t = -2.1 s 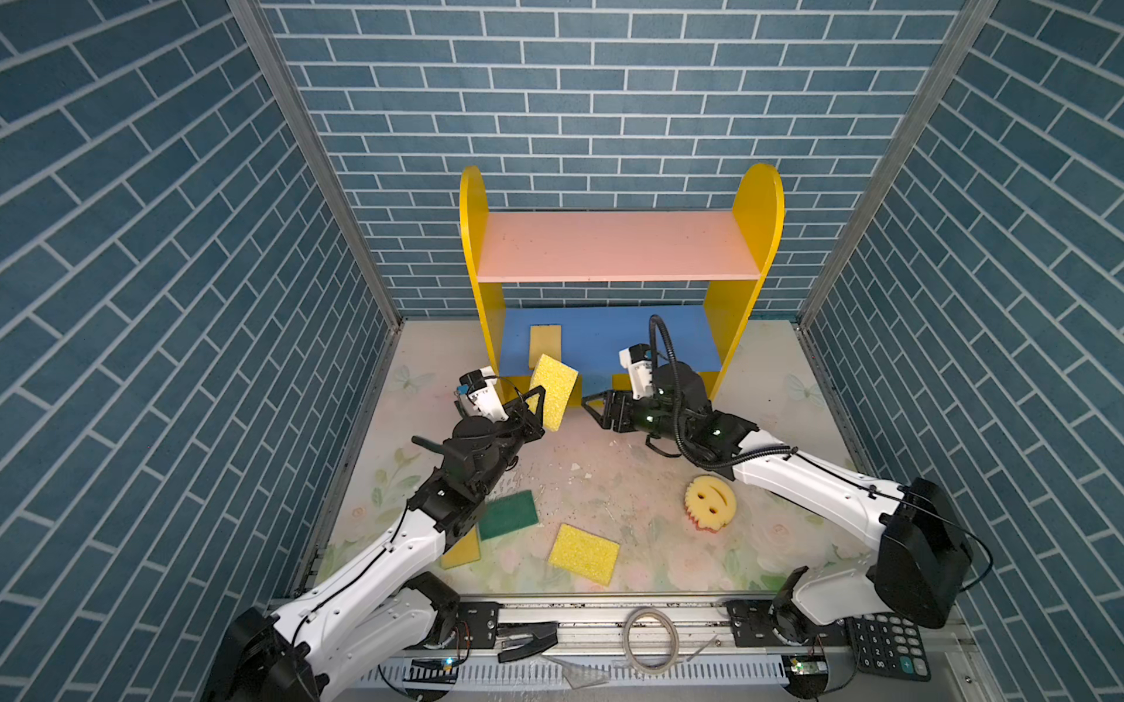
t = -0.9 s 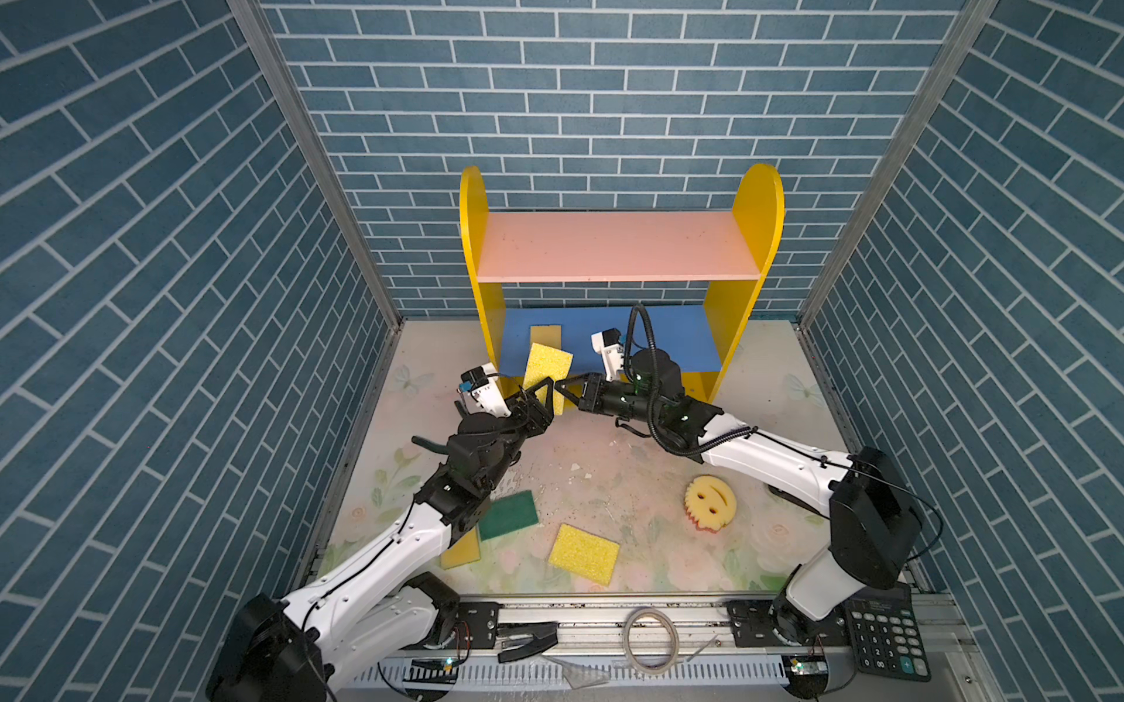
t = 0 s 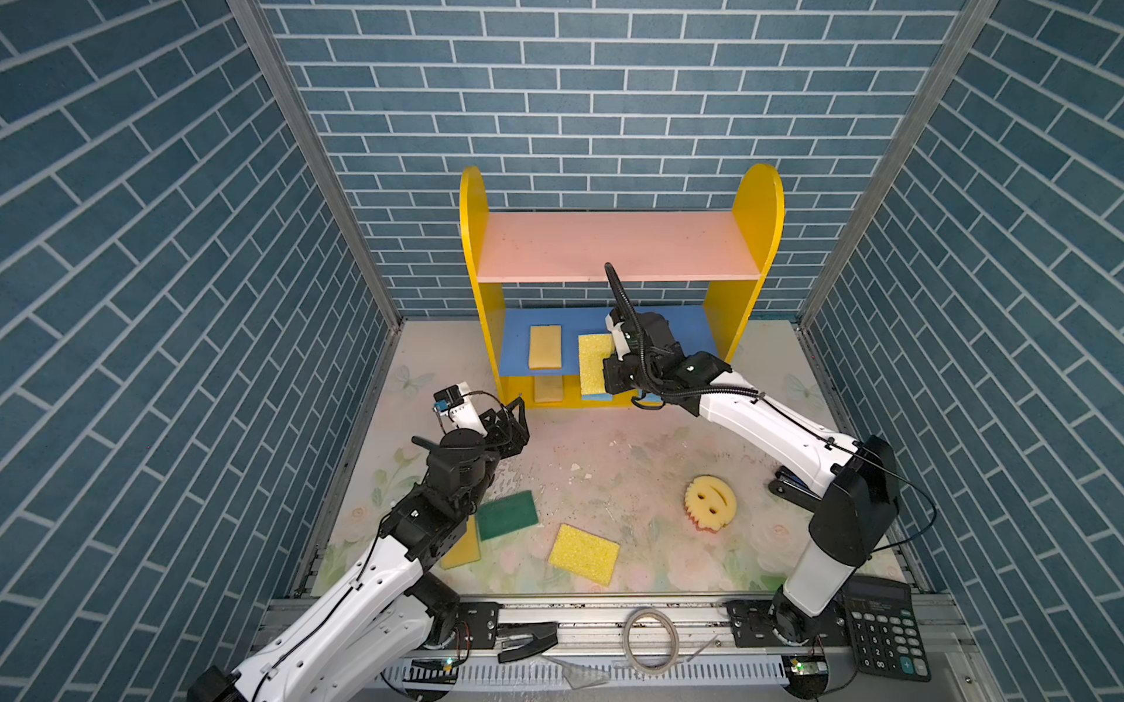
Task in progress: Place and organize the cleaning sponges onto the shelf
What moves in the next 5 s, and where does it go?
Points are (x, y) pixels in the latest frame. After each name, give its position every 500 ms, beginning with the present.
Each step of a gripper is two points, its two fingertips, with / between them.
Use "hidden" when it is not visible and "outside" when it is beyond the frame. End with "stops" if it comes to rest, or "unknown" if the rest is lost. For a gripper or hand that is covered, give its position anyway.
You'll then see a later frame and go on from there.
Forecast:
yellow rectangular sponge: (597, 365) (601, 355) (604, 350) stops
robot's right gripper: (606, 365)/(608, 365) (611, 356)/(612, 355) (616, 349)/(617, 348) (613, 346)/(615, 346) (612, 346)/(620, 345) (611, 346)/(625, 344) (612, 340)/(622, 339) (607, 343)/(608, 343) (612, 356)/(613, 357) stops

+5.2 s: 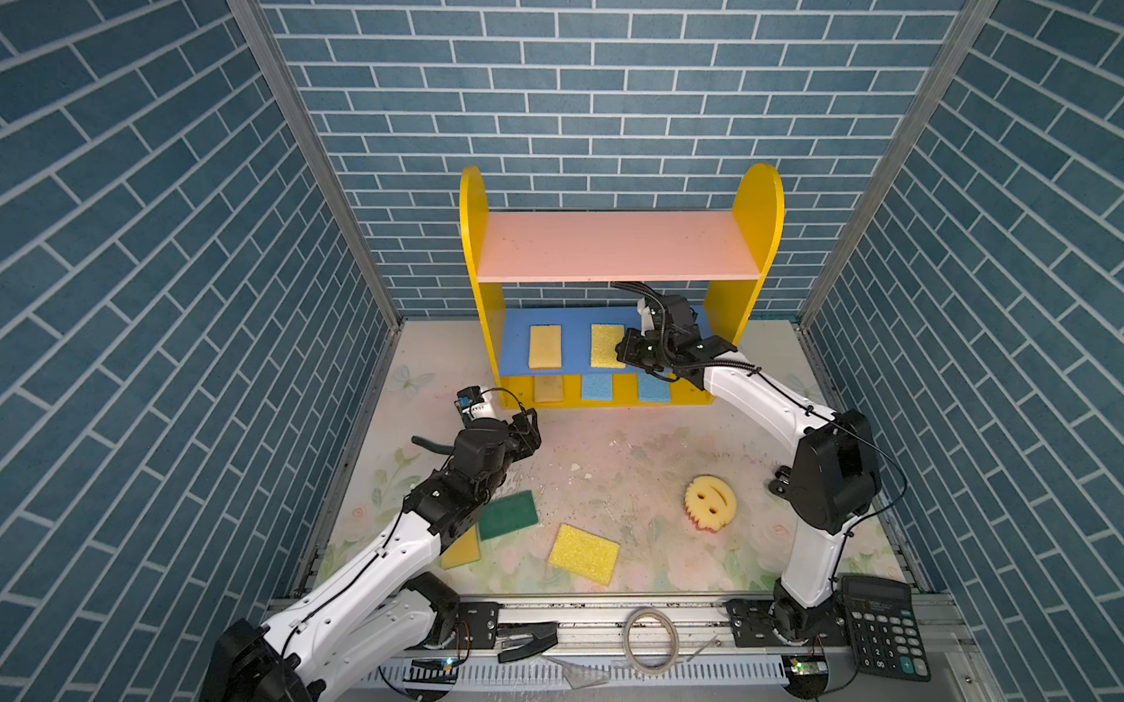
robot's right gripper: (616, 348)/(616, 348) (607, 366)/(608, 366) (640, 391)/(641, 391) (648, 393)/(649, 394) (643, 394)/(644, 394) (634, 372)/(635, 373) (625, 375)/(626, 375) (621, 363)/(621, 363) stops

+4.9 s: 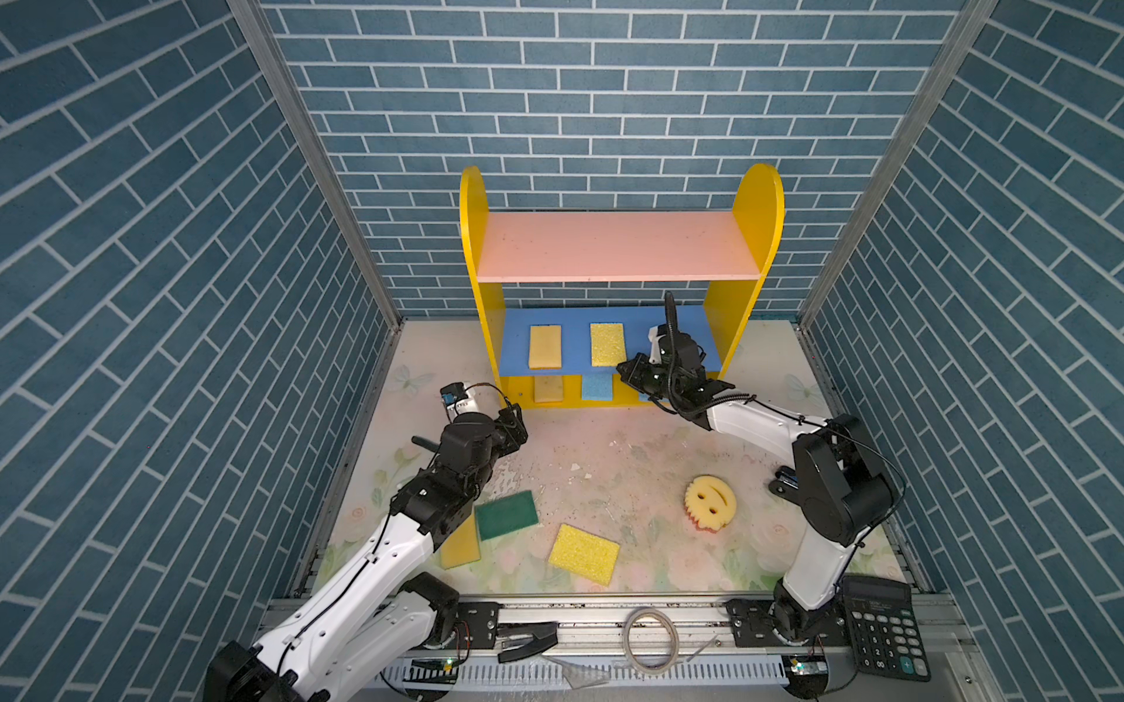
yellow rectangular sponge: (583, 553) (583, 553) (583, 553) (583, 553) (583, 553) (576, 545) (584, 495) (593, 478) (612, 445) (631, 411) (667, 357)
robot's left gripper: (488, 420)/(518, 407) (487, 423)/(517, 410) (461, 413)/(492, 396) (461, 420)/(489, 400) (460, 437)/(487, 417) (466, 443)/(492, 422) (486, 437)/(510, 419) (497, 433)/(518, 418) (502, 437)/(521, 422) (502, 433)/(520, 419) (495, 443)/(513, 429)
robot's right gripper: (618, 366)/(619, 367) (619, 372)/(620, 372) (591, 456)/(606, 451) (578, 540)/(594, 525) (580, 551)/(594, 537) (577, 537)/(578, 536) (593, 476)/(594, 476) (608, 466)/(620, 463) (594, 489)/(595, 489) (646, 417)/(647, 417) (691, 354)/(692, 354)

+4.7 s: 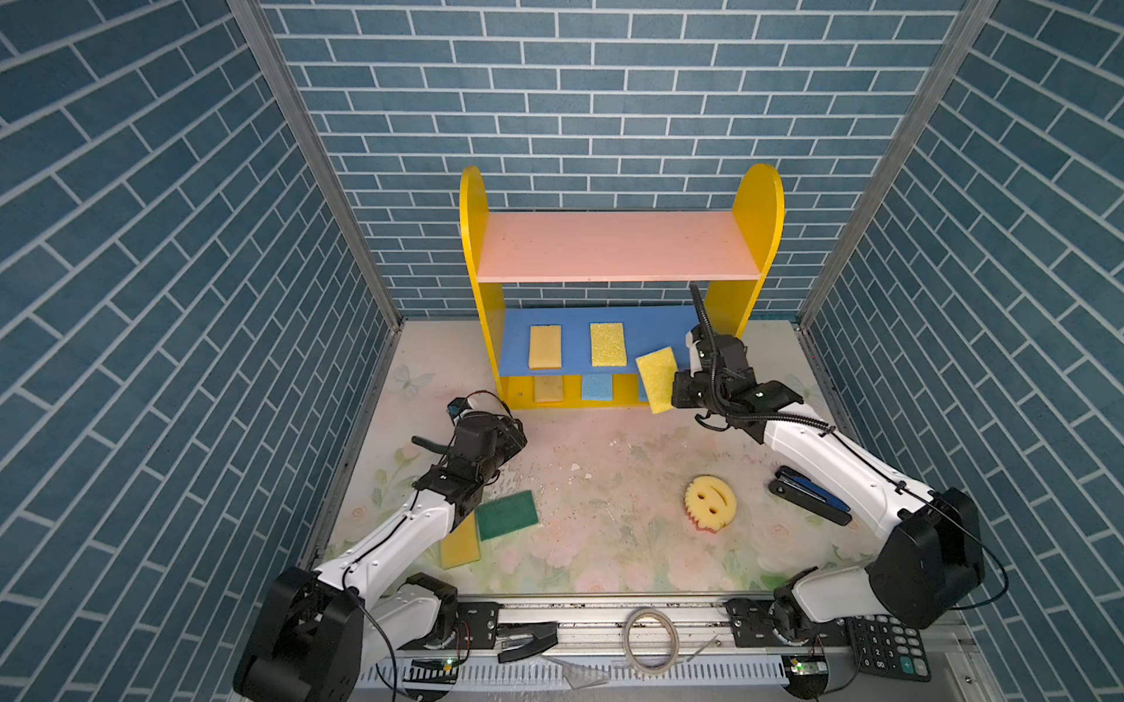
yellow rectangular sponge: (659, 379) (674, 337) (666, 333) (667, 336) stops
robot's left gripper: (502, 436)/(520, 422) (486, 445)/(504, 430) (467, 460)/(486, 444) (464, 465)/(484, 449) stops
robot's right gripper: (678, 381)/(679, 381) (689, 340)/(690, 340) (680, 337)/(681, 337) (682, 341)/(683, 341) (678, 340)/(680, 340) (678, 341)/(679, 341) (682, 345)/(683, 345) stops

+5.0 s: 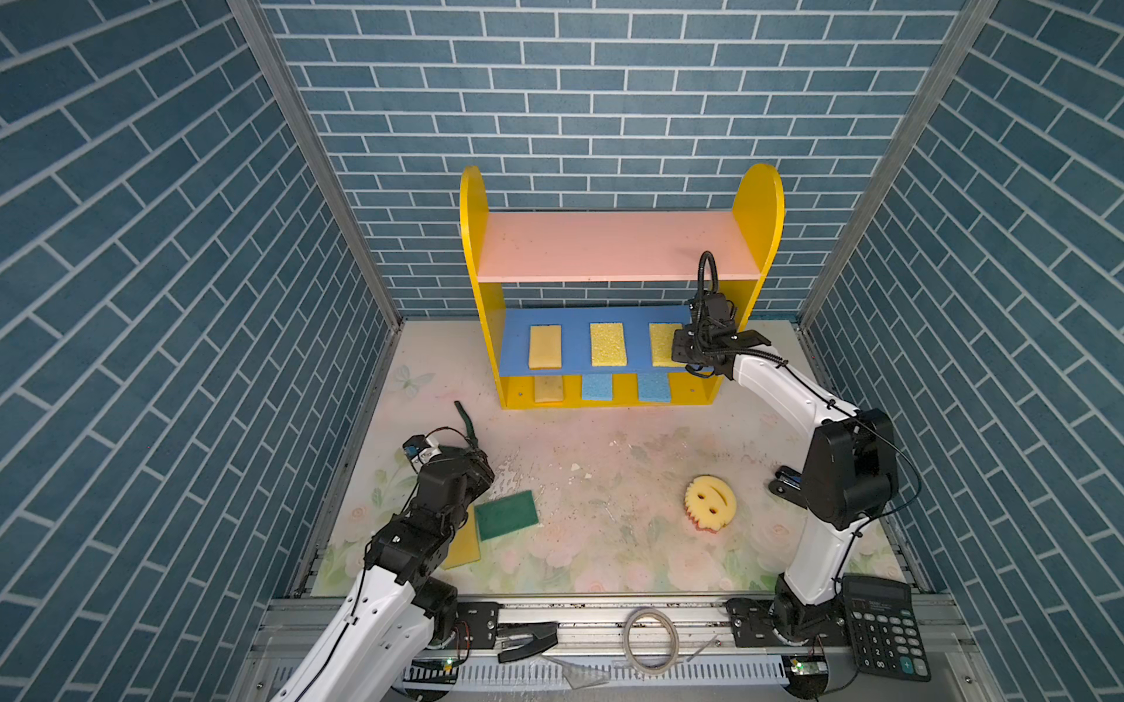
green rectangular sponge: (508, 514) (508, 514) (508, 514) (508, 514) (508, 514) (508, 514) (508, 514) (508, 514) (508, 516) (508, 516) (523, 489)
robot's left gripper: (462, 471)/(483, 454) (461, 471)/(482, 454) (460, 472)/(481, 455) (460, 473)/(481, 456) (461, 474)/(482, 457) (461, 474)/(482, 457) (463, 478)/(481, 464) (440, 493)/(469, 470) stops
robot's right gripper: (681, 345)/(690, 346) (683, 342)/(684, 342) (679, 361)/(680, 361) (681, 367)/(682, 367) (681, 366)/(682, 366) (680, 366)/(681, 366) (641, 404)/(643, 404) (563, 476)/(577, 467) (518, 496)/(531, 483) (521, 503)/(524, 500) (536, 488)/(537, 487)

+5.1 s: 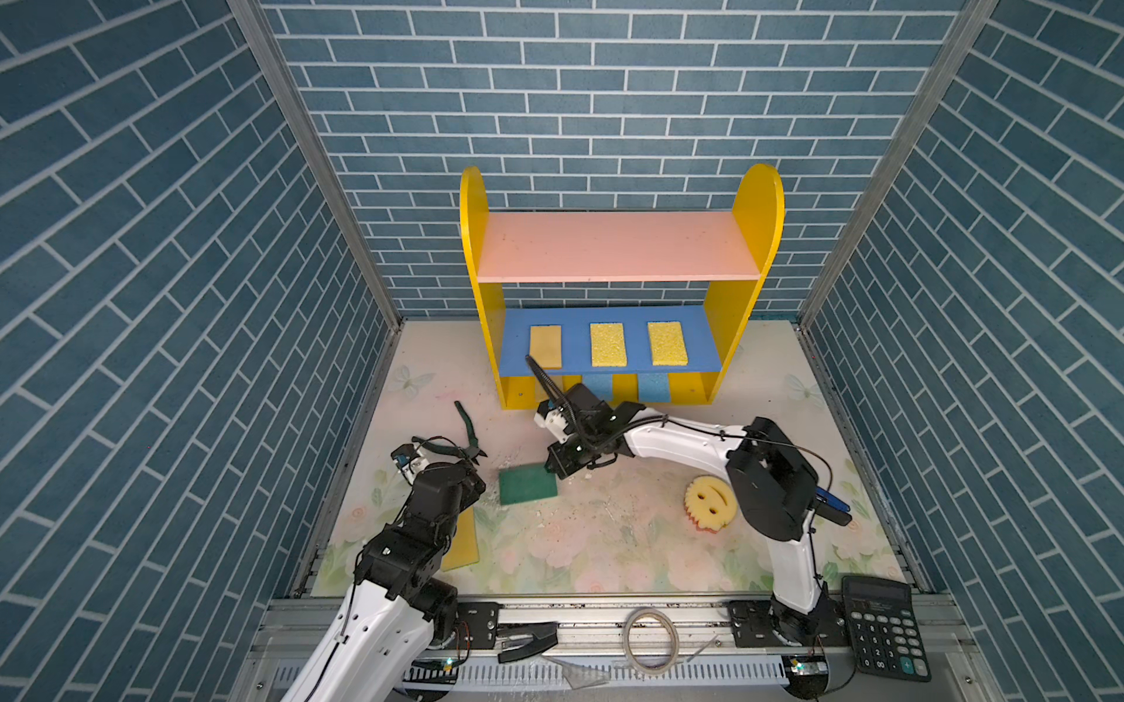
green rectangular sponge: (527, 483) (594, 376) (643, 279) (650, 228) (602, 232) (580, 240) (578, 239) (545, 236) (531, 247) (537, 260) (539, 260)
robot's left gripper: (439, 485)/(470, 463) (443, 479)/(475, 458) (449, 476)/(480, 459) (458, 470)/(486, 456) (485, 327)/(515, 321) (563, 270)/(595, 267) (595, 251)/(599, 250) (561, 244)/(564, 244) (555, 282)/(558, 282) (550, 270)/(552, 270) (554, 274)/(555, 274)
robot's right gripper: (547, 468)/(548, 467) (611, 369)/(614, 369) (682, 277)/(684, 277) (696, 238)/(698, 238) (635, 240)/(637, 240) (608, 249)/(609, 250) (610, 255)/(611, 256) (624, 254)/(640, 260) (603, 287)/(609, 289) (602, 314)/(609, 313) (593, 277)/(595, 274)

